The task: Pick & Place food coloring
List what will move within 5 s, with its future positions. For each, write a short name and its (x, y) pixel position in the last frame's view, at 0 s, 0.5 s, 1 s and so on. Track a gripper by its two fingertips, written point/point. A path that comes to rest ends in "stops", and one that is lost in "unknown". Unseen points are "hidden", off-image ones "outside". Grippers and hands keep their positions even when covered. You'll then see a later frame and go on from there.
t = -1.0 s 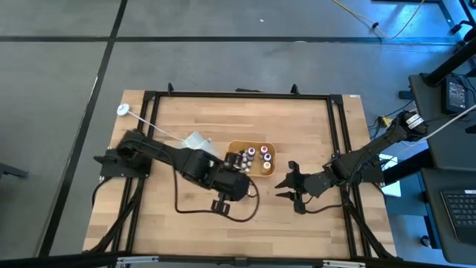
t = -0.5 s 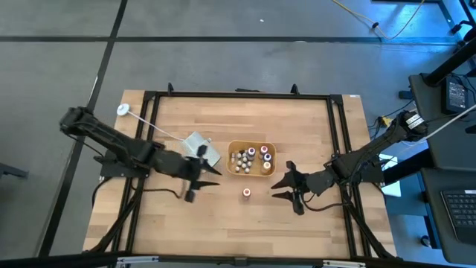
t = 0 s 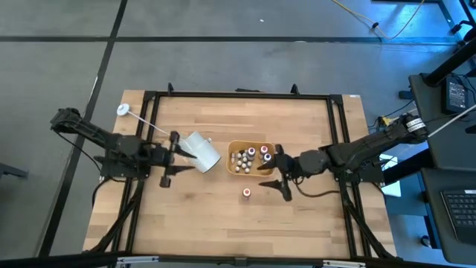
red food coloring bottle: (246, 194) (246, 194) hidden hidden hidden hidden hidden hidden hidden hidden (258, 163)
robot's left gripper: (198, 158)/(196, 167) (192, 155)/(191, 163) (193, 156)/(192, 164) (193, 156)/(192, 164) (193, 156)/(192, 165) (194, 157)/(192, 165) (194, 157)/(192, 165) (194, 157)/(192, 165) (194, 157)/(192, 165) (194, 159)/(192, 167) (181, 154)/(178, 161)
robot's right gripper: (260, 182)/(259, 169) (247, 193)/(245, 175) (248, 199)/(243, 186) (247, 198)/(245, 190) (248, 194)/(246, 188) (255, 166)/(255, 159) (258, 164)/(258, 158) (258, 166)/(258, 159) (258, 166)/(258, 158) (266, 168)/(266, 160) (283, 168)/(284, 160)

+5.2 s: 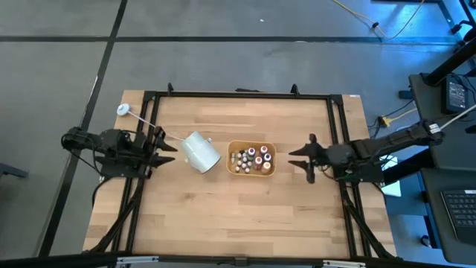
robot's left gripper: (178, 150)/(176, 158) (182, 154)/(180, 161) (186, 156)/(184, 163) stops
robot's right gripper: (287, 162)/(288, 154) (296, 153)/(297, 146) (300, 150)/(301, 143) (300, 145)/(302, 138) stops

